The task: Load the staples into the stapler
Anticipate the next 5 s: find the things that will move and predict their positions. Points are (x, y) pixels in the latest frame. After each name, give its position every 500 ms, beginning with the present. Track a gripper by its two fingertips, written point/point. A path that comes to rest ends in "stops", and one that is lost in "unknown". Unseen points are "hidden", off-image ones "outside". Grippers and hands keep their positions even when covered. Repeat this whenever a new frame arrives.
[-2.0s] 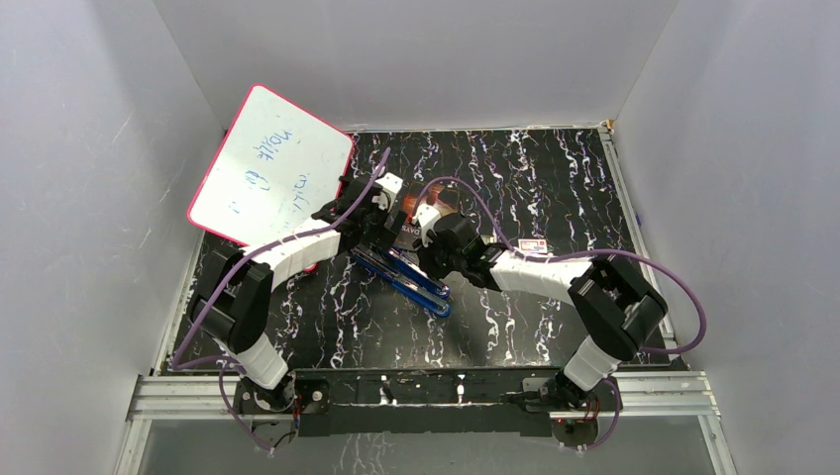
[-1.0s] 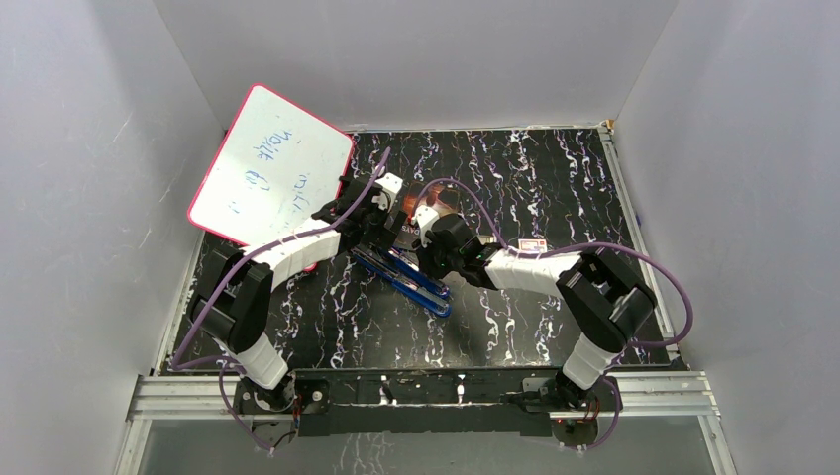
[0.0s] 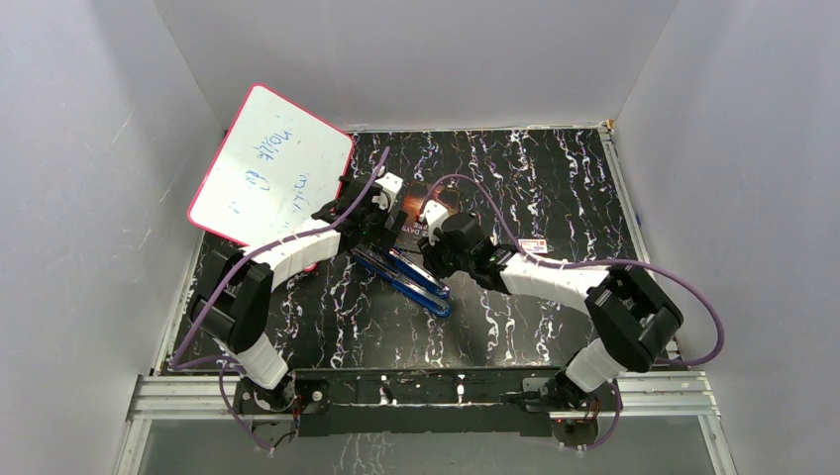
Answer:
robot's left gripper: (357, 219)/(390, 237) (357, 219)/(390, 237) (357, 219)/(390, 237) (357, 219)/(390, 237) (358, 220)/(391, 236) (340, 202)/(380, 204) (335, 221)/(374, 218) (336, 232)/(374, 228) (342, 247)/(377, 239) (355, 268)/(385, 253) (367, 279)/(386, 257)
robot's right gripper: (424, 264)/(432, 258) (414, 264)/(424, 255) (411, 262)/(421, 254) (421, 270)/(431, 261) (422, 261)/(433, 251) (420, 307)/(430, 295) (430, 305)/(441, 294) (435, 313)/(445, 303) (434, 308)/(442, 301) (432, 305)/(436, 301) (428, 311)/(432, 307)

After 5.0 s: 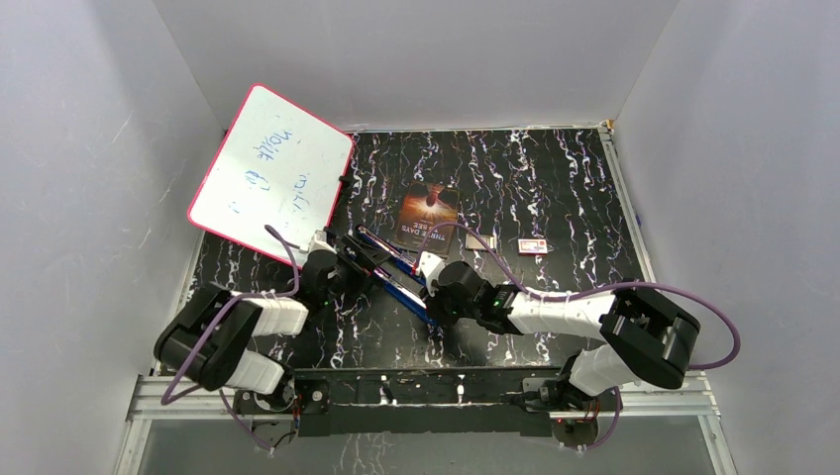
blue stapler: (399, 276) (399, 276) (399, 276) (399, 276) (400, 276) (403, 278) (408, 282) stops
robot's left gripper: (373, 275)/(389, 252) (384, 266)/(393, 246) (385, 266)/(394, 251) (379, 259)/(394, 251) (373, 250)/(391, 247) (378, 253)/(397, 254) (383, 258)/(408, 264) (392, 261)/(419, 271) (398, 261)/(428, 274) (403, 252)/(433, 266) (373, 239)/(405, 239)
robot's right gripper: (427, 313)/(430, 309) (428, 313)/(431, 309) (428, 313)/(431, 309) (429, 313)/(432, 309) (428, 312)/(431, 308) (423, 305)/(427, 301) (422, 303)/(425, 299) (425, 290)/(434, 281) (430, 302)/(439, 292) (428, 305)/(441, 291) (433, 288)/(448, 273)

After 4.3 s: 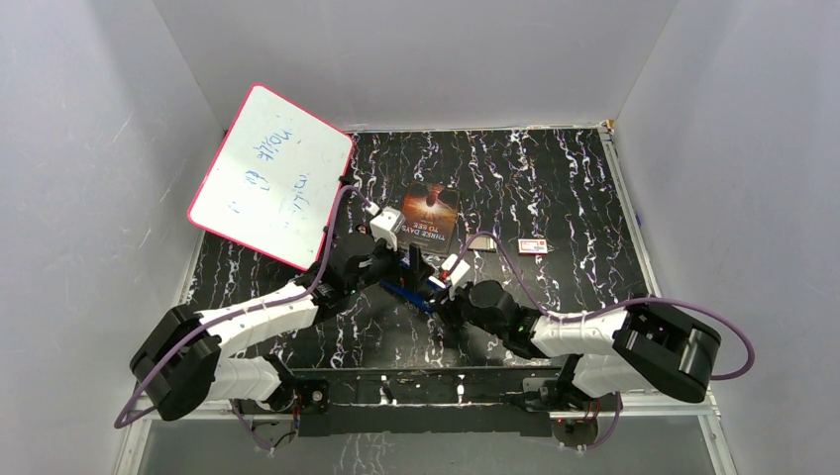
robot's left gripper: (404, 253)/(434, 268) (393, 246)/(425, 255) (371, 244)/(402, 241) (370, 243)/(400, 237) (370, 242)/(397, 232) (373, 247)/(396, 229) (385, 238)/(398, 220) (390, 238)/(402, 224) (391, 236)/(403, 226) (390, 229)/(406, 222) (395, 227)/(416, 227)
robot's right gripper: (429, 303)/(440, 292) (429, 304)/(444, 287) (434, 285)/(448, 271) (440, 286)/(447, 279) (434, 283)/(437, 279) (426, 279)/(430, 276) stops

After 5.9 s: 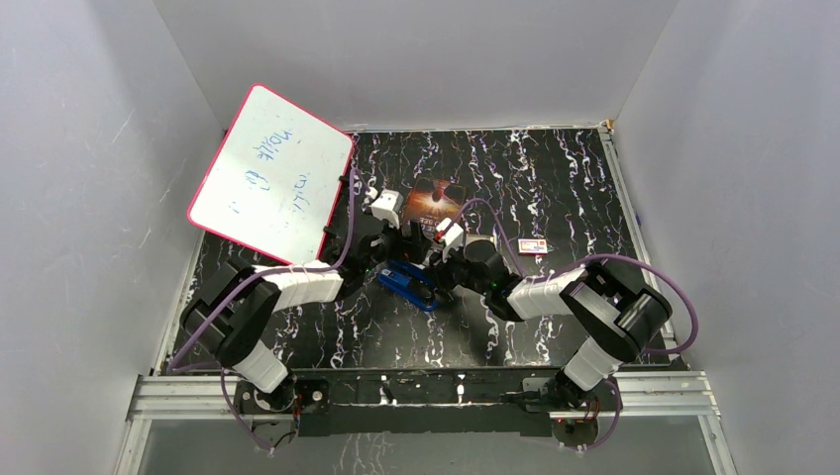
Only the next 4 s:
blue stapler: (411, 282) (409, 283) (410, 284) (415, 287) (421, 292) (428, 296) (448, 293) (461, 294) (463, 300)
robot's left gripper: (400, 233)/(431, 241) (402, 230)/(434, 240) (399, 236)/(417, 271) (402, 263)/(400, 293) (403, 270)/(401, 289) (404, 286)/(404, 295) (423, 293)/(427, 301) (451, 290)/(457, 295) (456, 296)/(462, 301)
robot's right gripper: (423, 269)/(429, 263) (428, 273)/(438, 264) (445, 282)/(459, 273) (449, 294)/(463, 283) (448, 297)/(462, 286) (451, 292)/(465, 282) (475, 284)/(490, 287) (478, 277)/(489, 287) (477, 271)/(488, 283)

